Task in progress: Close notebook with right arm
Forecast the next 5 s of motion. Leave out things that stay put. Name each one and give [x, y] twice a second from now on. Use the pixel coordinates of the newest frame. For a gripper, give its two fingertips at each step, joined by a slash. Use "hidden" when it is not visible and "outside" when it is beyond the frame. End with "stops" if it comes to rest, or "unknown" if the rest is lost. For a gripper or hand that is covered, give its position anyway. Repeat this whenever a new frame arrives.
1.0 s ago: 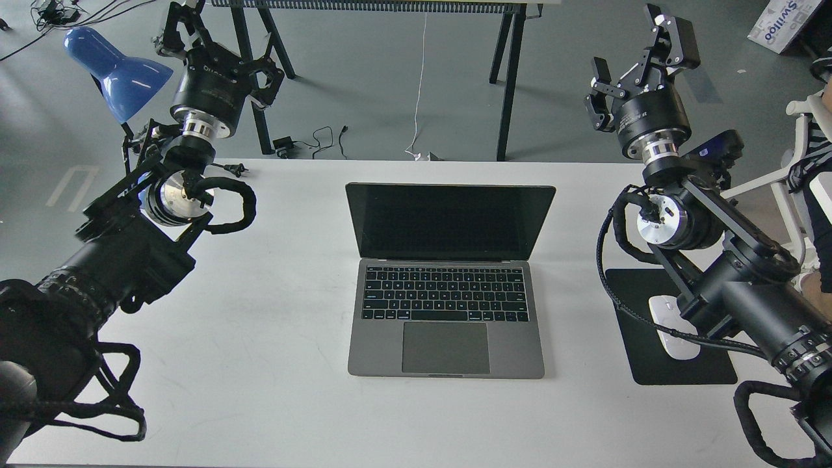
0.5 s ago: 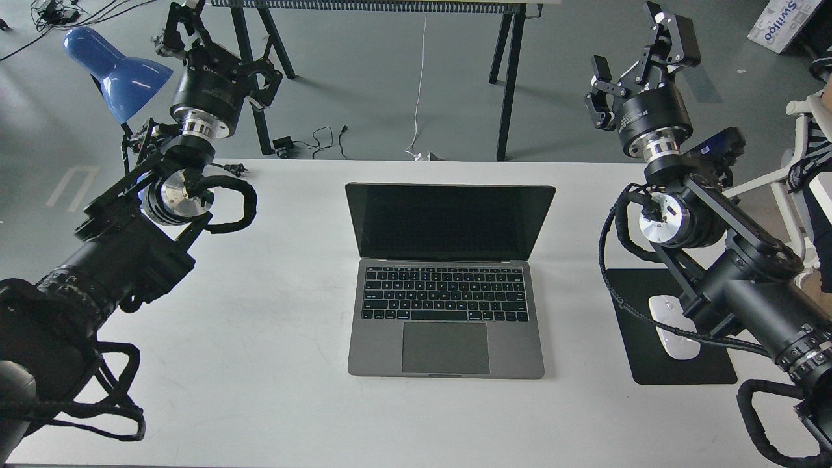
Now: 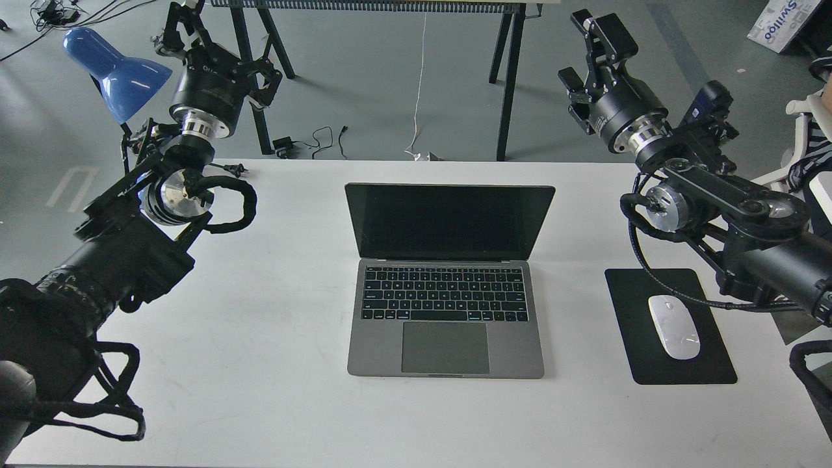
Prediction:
grey laptop: [447, 278] [447, 278] [447, 280] [447, 290] [446, 315] stops
robot's right gripper: [577, 15]/[564, 67] [529, 86]/[539, 128] [490, 104]/[503, 143] [466, 136]/[482, 172] [464, 190]/[484, 222] [450, 236]/[473, 264] [442, 283]/[467, 308] [441, 315]/[467, 338] [449, 322]/[475, 345] [460, 145]/[471, 182] outside/[545, 44]

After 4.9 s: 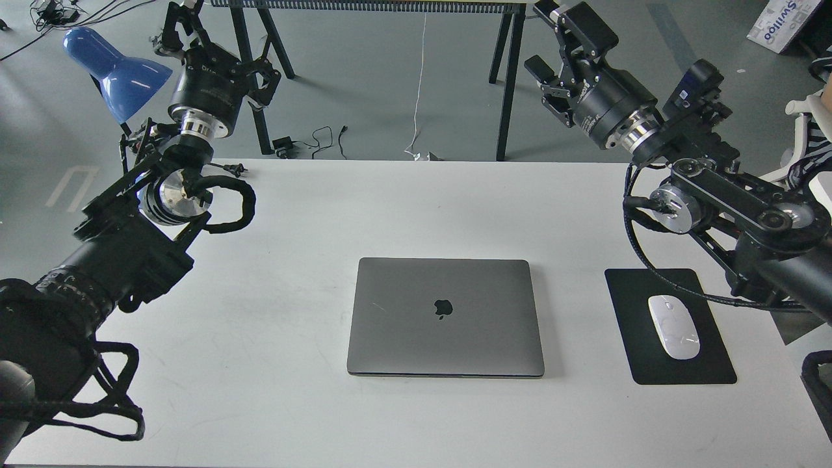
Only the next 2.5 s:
robot's right gripper: outside/[535, 51] outside/[564, 37] outside/[597, 49] [613, 18]/[576, 69] [598, 5]/[564, 59] outside/[567, 50]

